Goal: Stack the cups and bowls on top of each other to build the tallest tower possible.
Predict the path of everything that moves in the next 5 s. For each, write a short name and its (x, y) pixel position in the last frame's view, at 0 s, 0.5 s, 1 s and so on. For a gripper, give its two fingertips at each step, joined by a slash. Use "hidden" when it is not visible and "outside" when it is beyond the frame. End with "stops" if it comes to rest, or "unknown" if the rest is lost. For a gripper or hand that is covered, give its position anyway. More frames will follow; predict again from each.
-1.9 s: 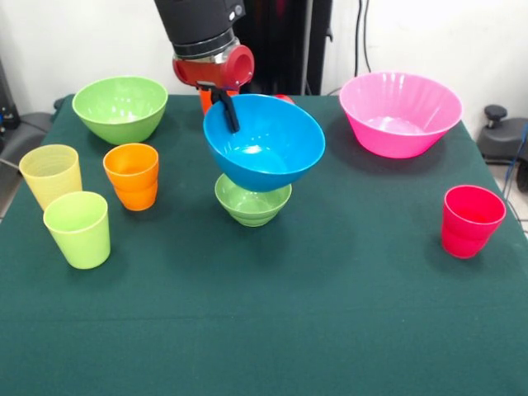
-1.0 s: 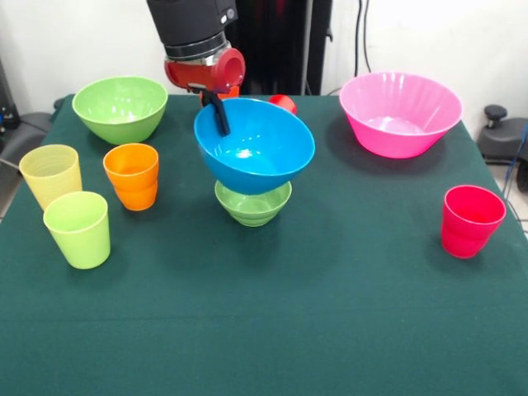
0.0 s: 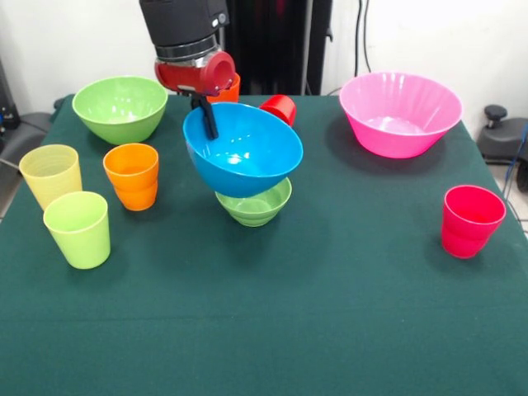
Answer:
blue bowl: (243, 149) (247, 154) (251, 158) (251, 158) (251, 158) (251, 158) (251, 158) (256, 160) (261, 161) stops
gripper: (211, 138)/(211, 138) (217, 144)/(217, 144) (219, 146)/(219, 146) (219, 146)/(219, 146) (219, 146)/(219, 146) (219, 146)/(219, 146) (219, 146)/(219, 146) (225, 149)/(225, 149) (231, 150)/(231, 150) stops

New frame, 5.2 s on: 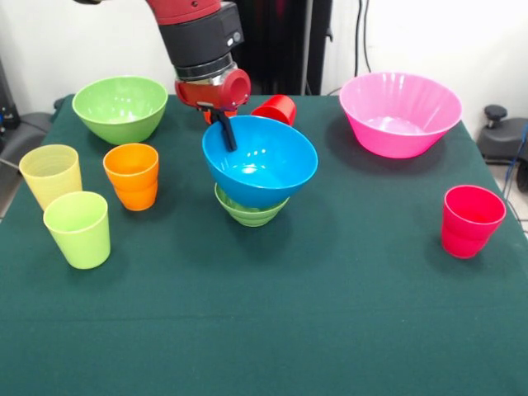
blue bowl: (260, 161) (258, 161) (252, 165) (244, 166) (243, 167) (247, 167) (255, 168) stops
gripper: (230, 149)/(230, 149) (228, 150)/(228, 150) (221, 154)/(221, 154) (213, 155)/(213, 155) (211, 155)/(211, 155) (215, 155)/(215, 155) (225, 157)/(225, 157) (230, 159)/(230, 159) (231, 161)/(231, 161) (233, 160)/(233, 160) (237, 160)/(230, 159)

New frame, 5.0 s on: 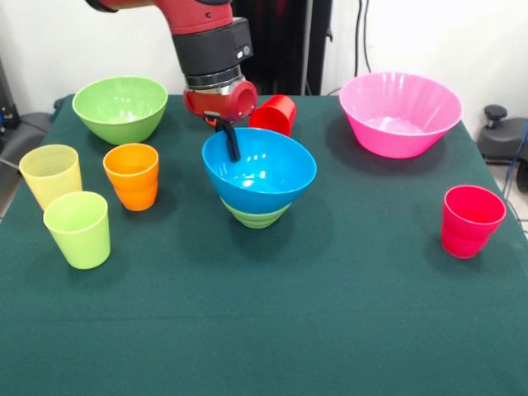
gripper: (235, 160)/(232, 159) (246, 160)/(227, 156) (250, 159)/(231, 156) (247, 157)/(228, 154) (238, 153)/(217, 149) (231, 151)/(211, 147) (229, 136)/(210, 130) (226, 125)/(207, 119) (228, 117)/(209, 111) (238, 111)/(218, 105) (261, 114)/(239, 107)

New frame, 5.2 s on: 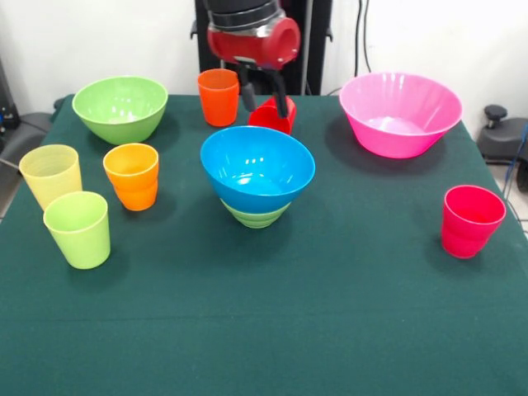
gripper: (281, 117)/(257, 111) (328, 125)/(300, 119) (340, 127)/(311, 120) (321, 128)/(294, 119) (321, 126)/(294, 117) (339, 117)/(311, 109) (343, 102)/(317, 93) (354, 91)/(329, 82) (361, 87)/(337, 79) (361, 91)/(337, 83) (359, 103)/(336, 95)

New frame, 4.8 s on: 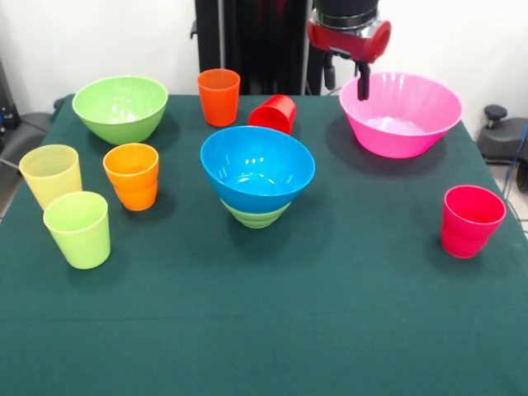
gripper: (360, 99)/(336, 90) (358, 108)/(334, 99) (357, 114)/(334, 105) (355, 129)/(333, 120) (355, 133)/(333, 124) (359, 122)/(337, 114) (360, 109)/(337, 101) (352, 91)/(331, 84) (352, 76)/(331, 69) (353, 79)/(332, 73) (355, 87)/(334, 81)

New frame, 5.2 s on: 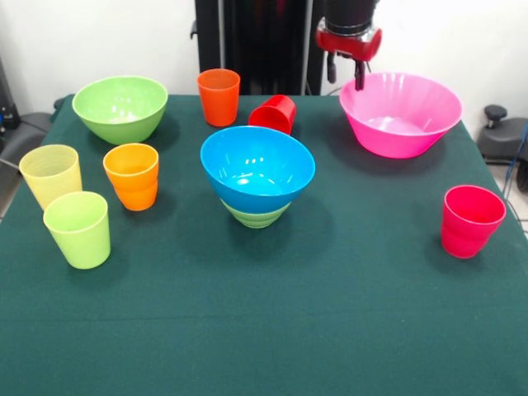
large pink bowl: (400, 115) (393, 112) (388, 106) (393, 104) (402, 105) (401, 105) (399, 105) (400, 105) (401, 105) (405, 106) (406, 106)
gripper: (358, 88)/(338, 83) (359, 89)/(340, 83) (353, 90)/(334, 83) (350, 91)/(332, 85) (352, 96)/(332, 90) (352, 105)/(332, 98) (354, 111)/(334, 105) (360, 112)/(340, 106) (359, 110)/(348, 107) (358, 109)/(352, 107) (358, 110)/(352, 108)

